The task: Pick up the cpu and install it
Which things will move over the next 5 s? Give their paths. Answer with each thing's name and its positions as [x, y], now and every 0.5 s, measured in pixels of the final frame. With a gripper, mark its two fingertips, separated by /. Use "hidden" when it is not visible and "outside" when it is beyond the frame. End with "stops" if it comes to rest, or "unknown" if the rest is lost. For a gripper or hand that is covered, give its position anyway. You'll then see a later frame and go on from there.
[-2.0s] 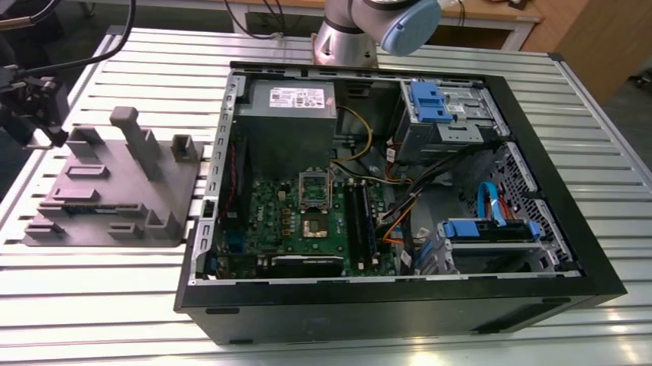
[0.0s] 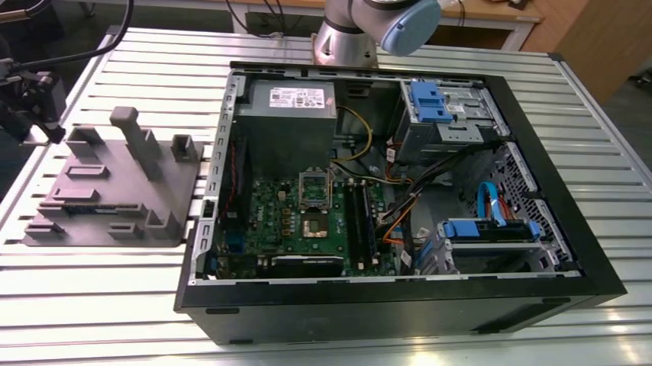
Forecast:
square CPU chip: [36, 143] [34, 142] [33, 141] [32, 139] [30, 138] [29, 136] stops

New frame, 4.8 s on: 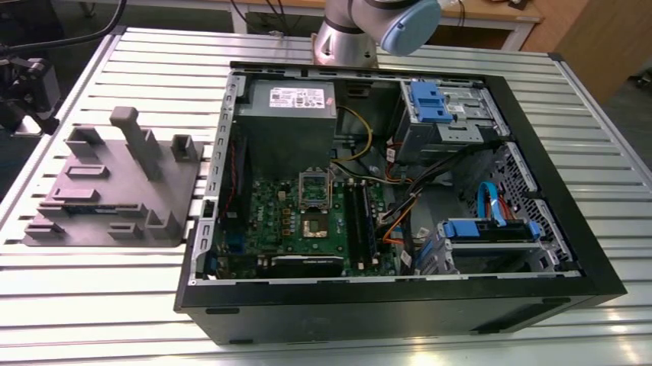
square CPU chip: [26, 134] [25, 132] [22, 128] [19, 124] [16, 121] [14, 118] [11, 115] [8, 111] [4, 108] [0, 102] [0, 97]
gripper: [56, 136]/[27, 136] [55, 134]/[25, 134] [51, 130]/[21, 129] [49, 127]/[18, 126] [47, 124]/[16, 124] [44, 121]/[13, 120] [42, 119]/[11, 118] [38, 114]/[7, 114] [36, 112]/[4, 111] [30, 104]/outside [25, 99]/outside

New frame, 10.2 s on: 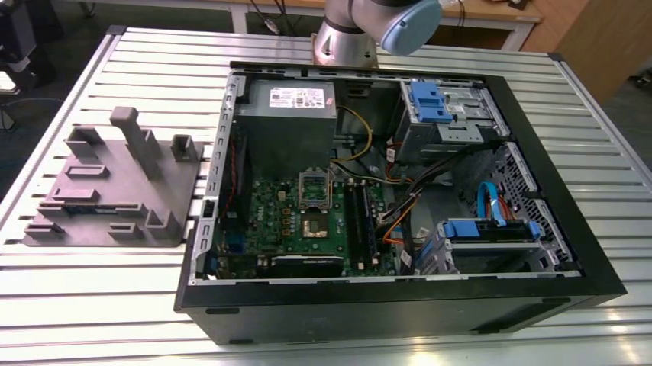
square CPU chip: [3, 91] [4, 91] [6, 91] [7, 91] [10, 91] [13, 91] [15, 91] stops
gripper: [33, 95]/outside [34, 95]/[1, 94] [36, 95]/[2, 94] [37, 95]/[4, 94] [40, 95]/[6, 94] [43, 95]/[9, 94] [44, 95]/[11, 94] stops

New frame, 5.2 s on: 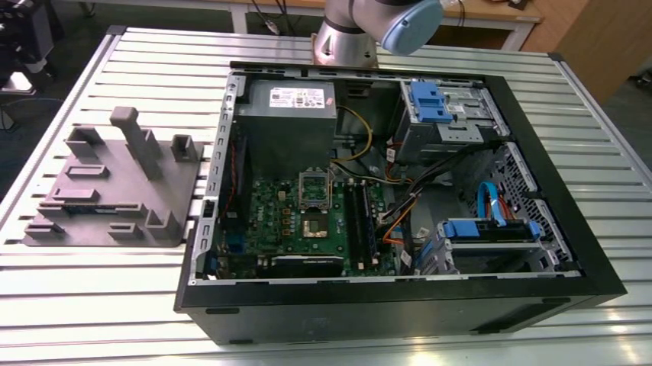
square CPU chip: [19, 91] [21, 91] [23, 92] [25, 93] [28, 93] [31, 93] [34, 93] [37, 93] [39, 93] stops
gripper: [48, 95]/[15, 94] [50, 95]/[17, 94] [52, 95]/[18, 94] [53, 95]/[20, 94] [58, 95]/[25, 94] [60, 95]/[27, 95] [61, 95]/[28, 95] [66, 95]/[33, 95] stops

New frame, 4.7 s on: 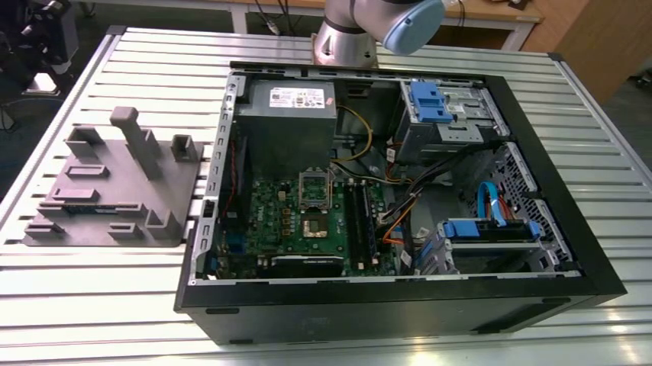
square CPU chip: [42, 93] [43, 92] [44, 92] [45, 92] [46, 92] [45, 90] [49, 89] [61, 89] [80, 91] [102, 91] [122, 92]
gripper: [71, 95]/[38, 95] [72, 95]/[39, 95] [72, 95]/[39, 95] [75, 96]/[42, 95] [75, 95]/[42, 94] [74, 93]/[41, 92] [73, 92]/[40, 91] [86, 92]/[53, 92] [106, 93]/[73, 92] [127, 93]/[94, 92] [146, 94]/[114, 93]

